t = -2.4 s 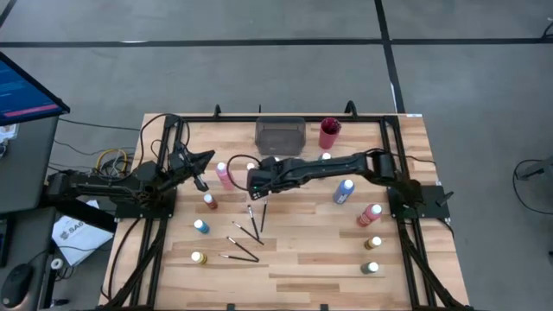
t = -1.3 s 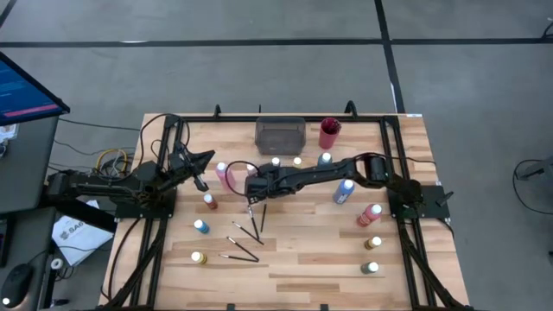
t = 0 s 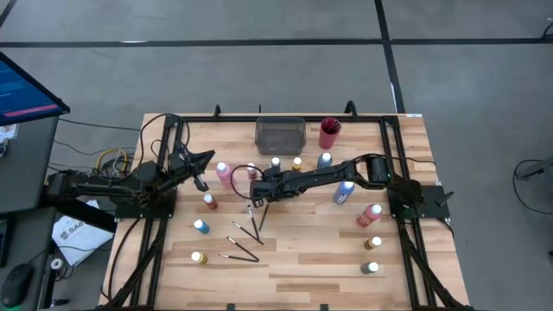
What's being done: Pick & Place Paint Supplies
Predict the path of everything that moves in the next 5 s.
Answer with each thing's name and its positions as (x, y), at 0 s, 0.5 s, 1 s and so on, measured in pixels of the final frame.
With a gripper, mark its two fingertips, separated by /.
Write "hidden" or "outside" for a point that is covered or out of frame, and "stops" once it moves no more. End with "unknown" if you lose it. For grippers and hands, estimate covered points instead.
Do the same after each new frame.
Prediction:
black paintbrush: (264, 214) (269, 221) (274, 226) (278, 228) (285, 230) (293, 234) (292, 221) (306, 158) (315, 139) (323, 134) (330, 130)
robot's right gripper: (271, 199)/(271, 199) (280, 199)/(280, 199) (288, 215)/(290, 214) (285, 218)/(296, 217) (287, 220)/(294, 220) (290, 215)/(291, 215) (286, 200)/(286, 200) (301, 138)/(301, 138) (337, 91)/(337, 91) (332, 101)/(332, 101) (328, 111)/(329, 111)

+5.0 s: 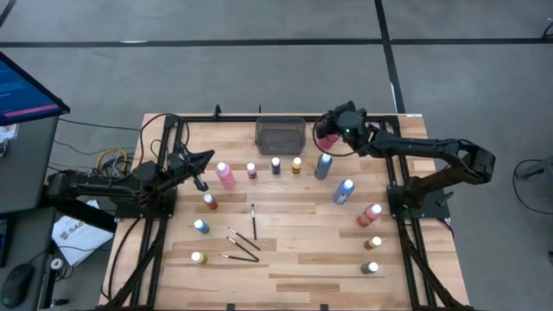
robot's right gripper: (328, 111)/(329, 111) (310, 117)/(318, 113) (268, 162)/(276, 157) (246, 188)/(257, 181) (247, 207)/(257, 201) (247, 209)/(257, 203) (256, 208)/(258, 207) (262, 207)/(262, 207) (270, 210)/(270, 210) (258, 214)/(268, 210) (254, 219)/(265, 215)

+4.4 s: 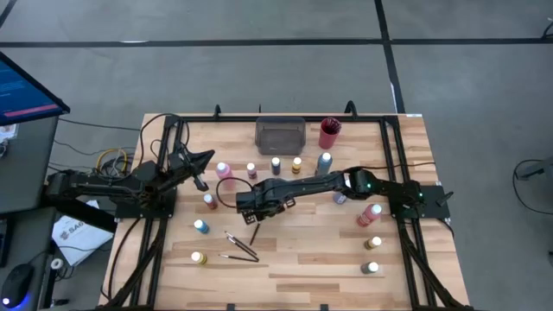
black paintbrush: (257, 228) (257, 231) (260, 234) (268, 233) (277, 187) (300, 154) (327, 126) (330, 128) hidden hidden hidden
robot's left gripper: (214, 151)/(214, 152) (214, 151)/(214, 152) (214, 151)/(214, 151) (214, 151)/(214, 151) (214, 151)/(214, 151) (213, 151)/(213, 151) (212, 150)/(212, 150) (211, 148)/(212, 152) (230, 172)/(231, 181) (238, 211)/(233, 222) (244, 233)/(238, 243)
robot's right gripper: (263, 214)/(271, 211) (254, 216)/(265, 212) (262, 220)/(266, 218) (268, 216)/(268, 216) (276, 168)/(276, 168) (328, 92)/(328, 92) (347, 91)/(347, 91) (339, 101)/(339, 101) (336, 102)/(342, 100) stops

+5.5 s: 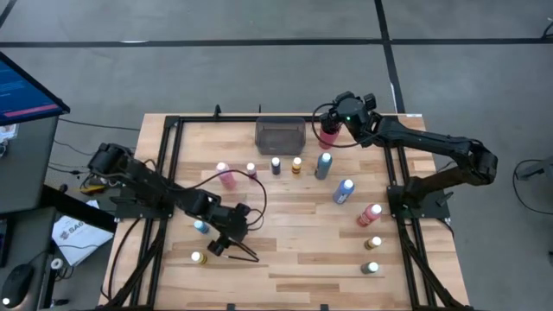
black paintbrush: (241, 244) (241, 244) (252, 234) (265, 223) (283, 206) (292, 201) stops
black paintbrush: (243, 249) (243, 249) (250, 245) (257, 241) (265, 232) (268, 229) stops
robot's left gripper: (246, 235)/(239, 246) (239, 236)/(231, 246) (239, 236)/(235, 241) (252, 233)/(252, 233) (261, 224)/(260, 225) (262, 213)/(258, 222) (235, 239)/(230, 248) (232, 242)/(227, 252) (232, 240)/(229, 250) (227, 243)/(222, 253) (225, 240)/(219, 249)
robot's right gripper: (333, 101)/(342, 97) (333, 101)/(342, 97) (333, 101)/(342, 97) (333, 101)/(342, 97) (328, 110)/(337, 105) (317, 125)/(325, 120) (307, 146)/(315, 141) (302, 183)/(308, 180) (292, 192)/(304, 188) (294, 187)/(306, 186) (296, 186)/(307, 186)

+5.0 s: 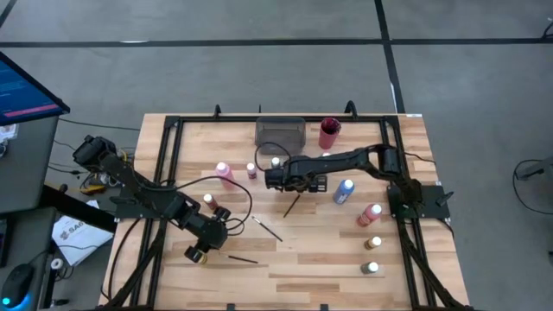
black paintbrush: (295, 203) (295, 203) (294, 203) (309, 198) (321, 157) (331, 116) (329, 124) (330, 128) hidden (330, 129) (330, 129)
robot's left gripper: (225, 240)/(219, 249) (226, 237)/(220, 246) (227, 237)/(221, 246) (228, 234)/(223, 244) (237, 225)/(234, 235) (244, 218)/(242, 229) (245, 216)/(243, 227) (246, 215)/(244, 225) (242, 203)/(241, 216) (221, 178)/(221, 192) (193, 161)/(190, 174)
robot's right gripper: (296, 186)/(307, 186) (298, 188)/(308, 189) (302, 191)/(304, 191) (304, 191)/(304, 191) (321, 127)/(321, 127) (341, 86)/(341, 86) (331, 92)/(331, 92) (333, 102)/(335, 101) (304, 124)/(311, 116) (266, 187)/(272, 177) (247, 211)/(252, 200)

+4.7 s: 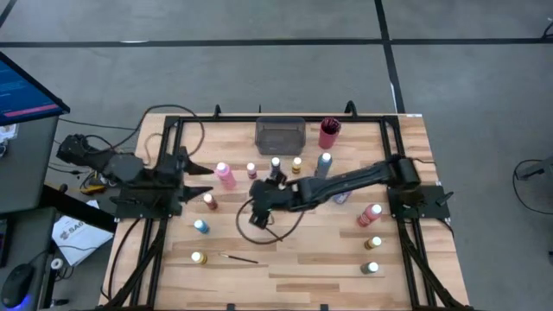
robot's left gripper: (212, 171)/(211, 186) (183, 155)/(178, 168) (174, 150)/(169, 163) stops
robot's right gripper: (251, 202)/(257, 190) (248, 215)/(253, 204) (248, 215)/(254, 205) (249, 220)/(254, 211) (255, 215)/(255, 215) (256, 199)/(256, 199) (261, 211)/(268, 204) (262, 218)/(270, 212) (259, 216)/(266, 211) (263, 223)/(269, 218) (266, 223)/(271, 219)

